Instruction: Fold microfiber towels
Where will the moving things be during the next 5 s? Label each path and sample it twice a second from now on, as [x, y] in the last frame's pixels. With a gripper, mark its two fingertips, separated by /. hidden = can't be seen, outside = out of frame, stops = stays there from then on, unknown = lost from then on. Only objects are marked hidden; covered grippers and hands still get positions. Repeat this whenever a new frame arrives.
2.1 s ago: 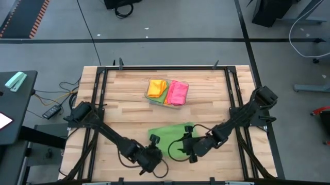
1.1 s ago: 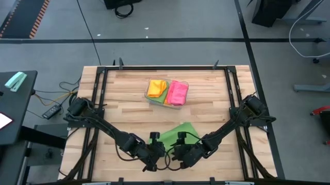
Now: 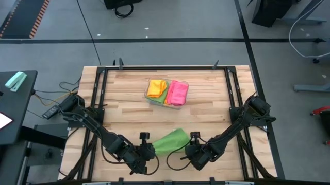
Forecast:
green microfiber towel: [172, 143] [173, 147] [176, 139] [177, 141] [178, 142] [178, 142] [176, 139] [176, 139] [176, 139] [176, 139] [165, 144]
robot's left gripper: [156, 152]/[156, 153] [158, 155]/[158, 155] [161, 147]/[160, 148] [163, 162]/[163, 162] [160, 138]/[160, 139] [155, 128]/[156, 130] [154, 129]/[151, 133] [154, 140]/[150, 141] [154, 139]/[150, 140] [154, 140]/[152, 141] [139, 146]/[138, 146]
robot's right gripper: [188, 150]/[188, 147] [192, 147]/[192, 147] [200, 139]/[200, 139] [207, 154]/[207, 154] [199, 136]/[199, 135] [195, 127]/[195, 123] [195, 125]/[195, 119] [185, 130]/[186, 124] [182, 133]/[183, 127] stops

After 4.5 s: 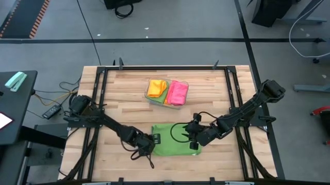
green microfiber towel: [176, 139] [165, 144] [154, 149] [154, 149] [154, 149] [154, 150] [154, 151] [154, 151] [156, 154] [159, 153] [159, 151]
robot's left gripper: [154, 140]/[152, 141] [139, 146]/[138, 146] [138, 153]/[138, 153] [149, 151]/[149, 151] [153, 152]/[153, 152] [154, 149]/[149, 153] [142, 149]/[136, 152] [142, 148]/[140, 149] [141, 159]/[140, 160] [151, 147]/[151, 148] [158, 142]/[156, 144]

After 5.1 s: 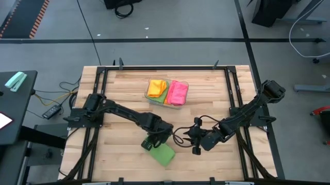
robot's left gripper: [158, 139]/[156, 142] [154, 140]/[150, 147] [154, 142]/[151, 147] [152, 145]/[151, 148] [151, 145]/[150, 147] [150, 145]/[149, 147] [150, 145]/[149, 148] [151, 146]/[150, 149] [152, 141]/[150, 145] [150, 139]/[149, 142] [145, 146]/[144, 148]
robot's right gripper: [183, 138]/[184, 134] [174, 144]/[174, 139] [167, 157]/[166, 152] [162, 158]/[162, 154] [165, 159]/[165, 155] [170, 162]/[169, 158] [166, 154]/[165, 151] stops

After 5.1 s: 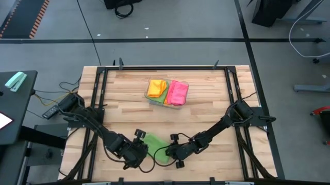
green microfiber towel: [157, 149] [157, 149] [157, 149] [157, 149] [158, 149] [158, 149] [159, 149] [162, 151] [164, 154] stops
robot's left gripper: [145, 146]/[144, 149] [144, 146]/[143, 149] [144, 145]/[144, 147] [148, 145]/[147, 148] [149, 142]/[149, 144] [148, 141]/[148, 143] [148, 141]/[148, 142] [152, 143]/[151, 144] [156, 149]/[156, 150] [154, 152]/[154, 152] [154, 153]/[154, 154]
robot's right gripper: [167, 155]/[166, 152] [166, 155]/[166, 152] [168, 154]/[167, 151] [169, 159]/[166, 152] [171, 160]/[166, 154] [171, 157]/[166, 153] [168, 156]/[164, 153] [170, 157]/[170, 156] [185, 166]/[185, 166] [182, 167]/[181, 167] [173, 164]/[172, 163]

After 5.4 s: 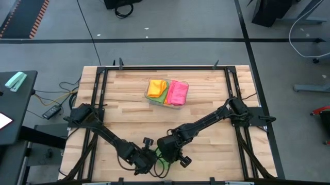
green microfiber towel: [163, 156] [164, 154] [164, 153] [165, 150] [165, 148] [166, 147] [166, 146] [166, 146] [165, 147] stops
robot's left gripper: [152, 155]/[152, 155] [154, 149]/[154, 149] [156, 148]/[156, 148] [157, 147]/[157, 147] [158, 148]/[158, 148] [159, 150]/[159, 150] [159, 149]/[159, 150] [156, 150]/[156, 151] [158, 153]/[158, 154] [161, 149]/[161, 150] [158, 149]/[158, 149]
robot's right gripper: [172, 163]/[171, 163] [170, 161]/[170, 161] [165, 155]/[165, 154] [164, 150]/[164, 149] [165, 146]/[165, 146] [165, 143]/[165, 142] [164, 142]/[164, 139] [166, 144]/[165, 139] [161, 144]/[160, 140] stops

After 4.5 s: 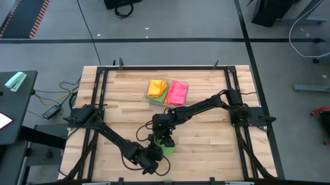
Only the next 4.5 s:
green microfiber towel: [165, 147] [163, 146] [162, 146] [162, 146] [161, 145] [160, 145] [160, 144] [160, 144] [158, 133] [157, 123]
robot's left gripper: [161, 150]/[161, 150] [158, 149]/[158, 149] [157, 150]/[157, 150] [157, 150]/[157, 150] [157, 149]/[157, 150] [154, 146]/[154, 147] [154, 146]/[154, 147] [154, 146]/[154, 147] [150, 149]/[150, 150] [147, 153]/[147, 154]
robot's right gripper: [160, 145]/[159, 140] [163, 146]/[160, 140] [162, 151]/[158, 145] [162, 146]/[160, 141] [169, 154]/[164, 148] [172, 152]/[164, 146] [167, 147]/[159, 142] [164, 145]/[159, 142] [162, 143]/[161, 142] [160, 117]/[160, 116]

